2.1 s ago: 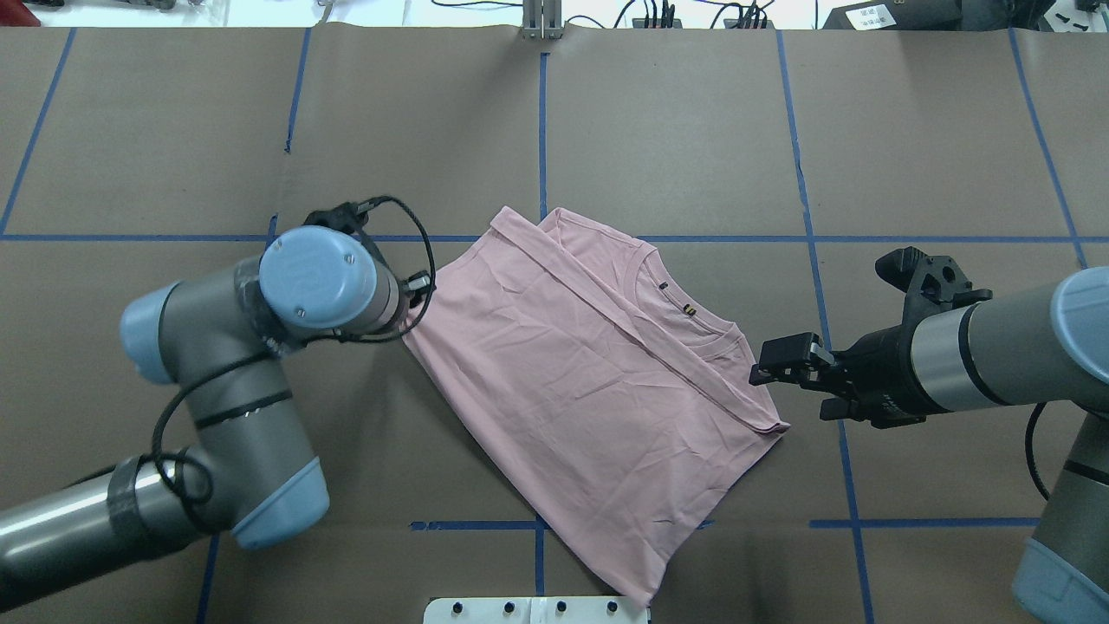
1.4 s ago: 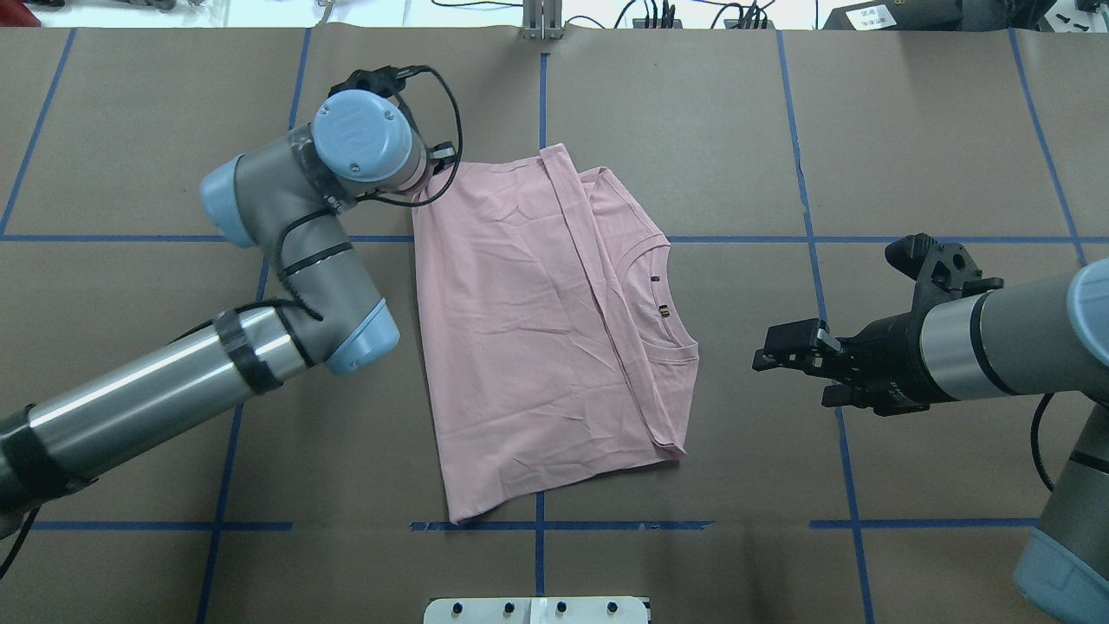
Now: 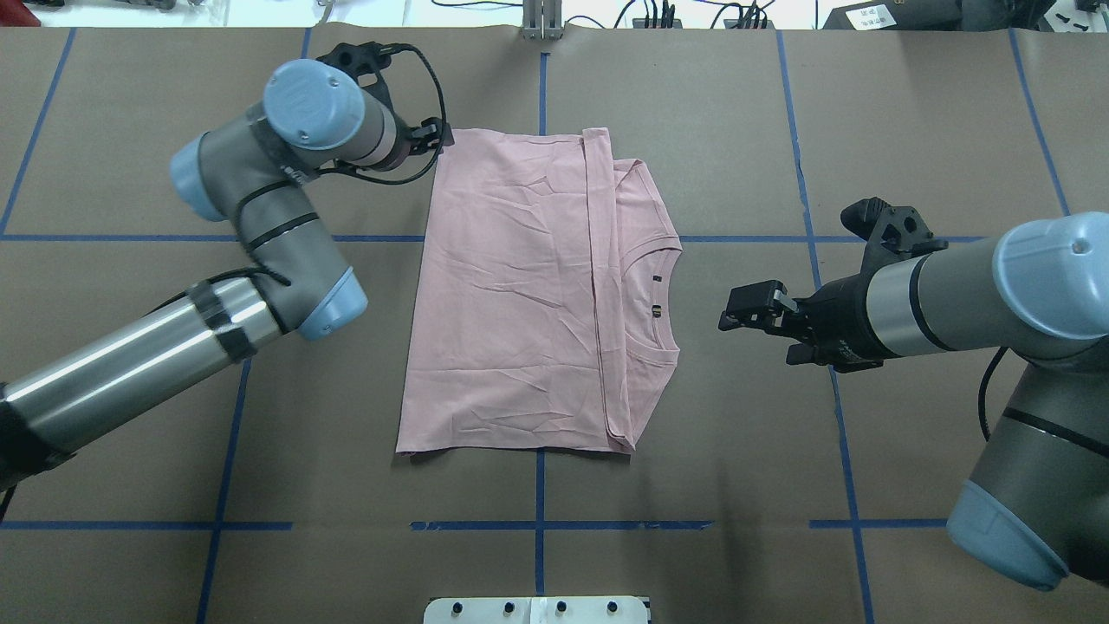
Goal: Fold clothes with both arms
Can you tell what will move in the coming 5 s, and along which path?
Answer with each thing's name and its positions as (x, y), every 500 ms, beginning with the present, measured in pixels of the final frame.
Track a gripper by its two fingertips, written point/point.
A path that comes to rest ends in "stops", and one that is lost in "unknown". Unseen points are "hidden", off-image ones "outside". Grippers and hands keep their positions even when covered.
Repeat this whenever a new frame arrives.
robot's left gripper: (384, 162)/(441, 147) (381, 289)/(438, 254) (390, 422)/(442, 376) (390, 453)/(440, 406) (396, 478)/(444, 433) (391, 466)/(434, 426) (390, 467)/(430, 430) (412, 452)/(416, 448) (420, 440)/(421, 439) (418, 428)/(419, 427) (415, 420)/(416, 419)
robot's right gripper: (723, 324)/(785, 355) (725, 322)/(787, 352) (722, 322)/(785, 352) (720, 321)/(783, 351) (721, 319)/(783, 349) (721, 318)/(783, 348) (722, 317)/(784, 347) (723, 317)/(785, 347) (721, 326)/(782, 357) (679, 364)/(743, 397) (629, 398)/(690, 434)

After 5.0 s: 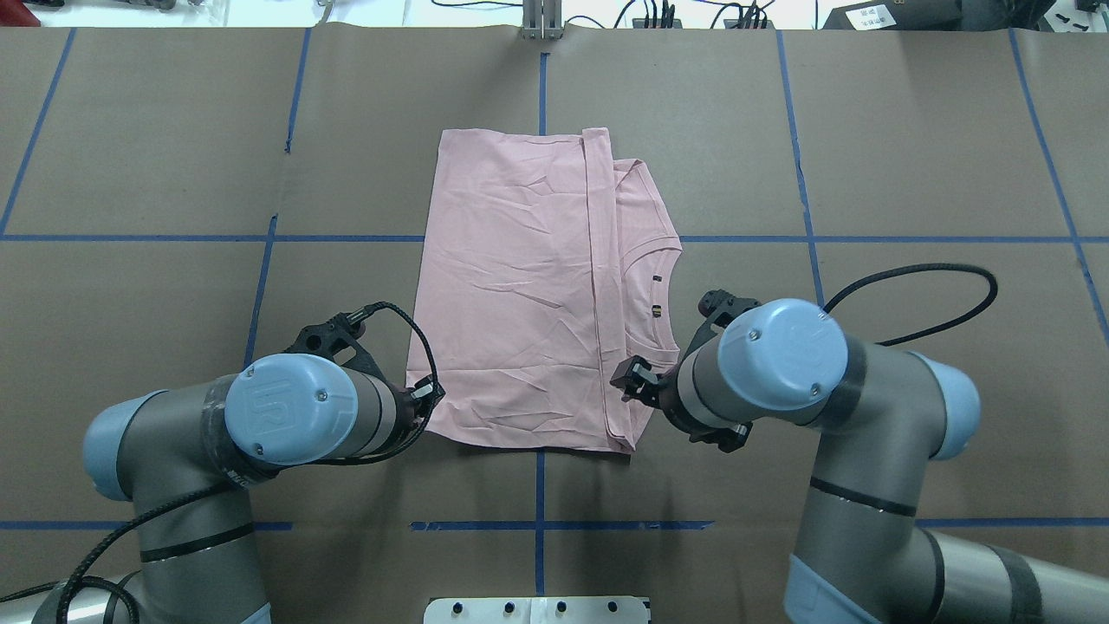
pink T-shirt: (534, 295) (534, 295) (534, 295) (534, 295) (534, 295) (535, 295) (536, 299) (531, 311) (525, 324) (524, 383) (525, 368)
robot's left gripper: (415, 420)/(416, 419) (414, 418)/(416, 417) (415, 418)/(416, 417) (414, 417)/(415, 416) (410, 418)/(411, 417) (408, 419)/(409, 418) (406, 420)/(407, 419) (406, 424)/(407, 423) (406, 481)/(407, 480) (395, 547)/(397, 546) (404, 503)/(405, 502)
robot's right gripper: (630, 396)/(692, 432) (617, 418)/(676, 451) (611, 420)/(670, 451) (608, 419)/(667, 450) (609, 420)/(663, 449) (624, 431)/(643, 440) (628, 433)/(631, 435) (619, 425)/(622, 426) (624, 438)/(628, 440) (633, 492)/(637, 493) (617, 446)/(621, 448)

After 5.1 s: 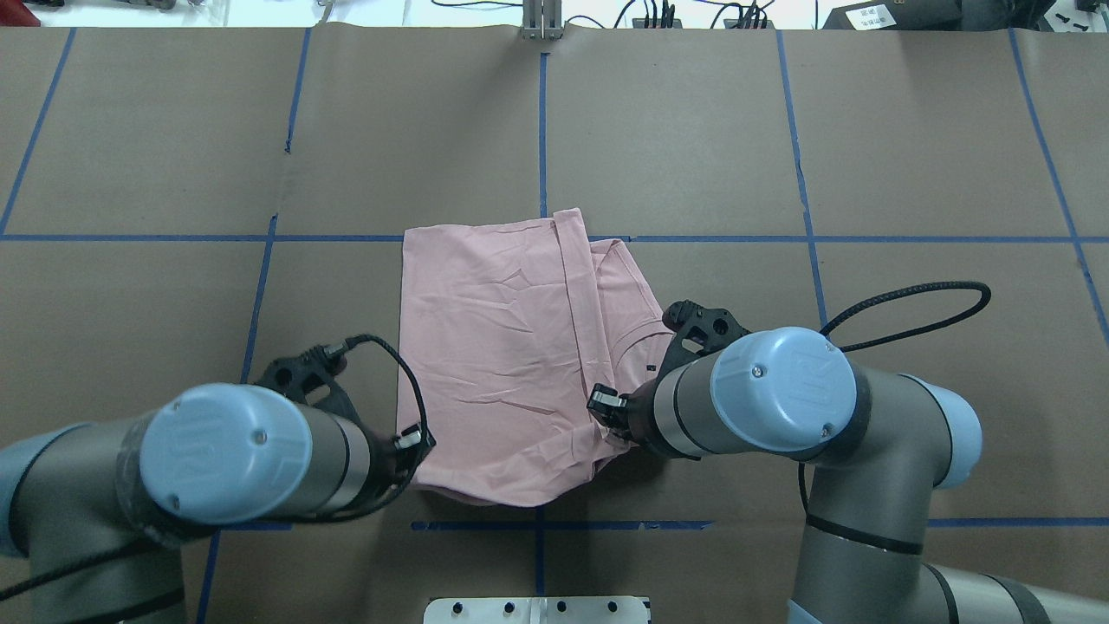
pink T-shirt: (525, 362) (526, 346) (528, 329) (523, 307) (519, 295) stops
robot's left gripper: (404, 475)/(405, 474) (395, 394)/(396, 393) (408, 353)/(409, 352) (397, 229)/(398, 228) (352, 185)/(391, 152) (312, 157)/(365, 118) (156, 92)/(224, 71) outside outside outside outside
robot's right gripper: (616, 431)/(620, 432) (607, 379)/(610, 381) (599, 324)/(602, 326) (591, 234)/(594, 236) (583, 160)/(618, 183) (636, 102)/(690, 135) (844, 67)/(910, 84) (1104, 143)/outside outside outside outside

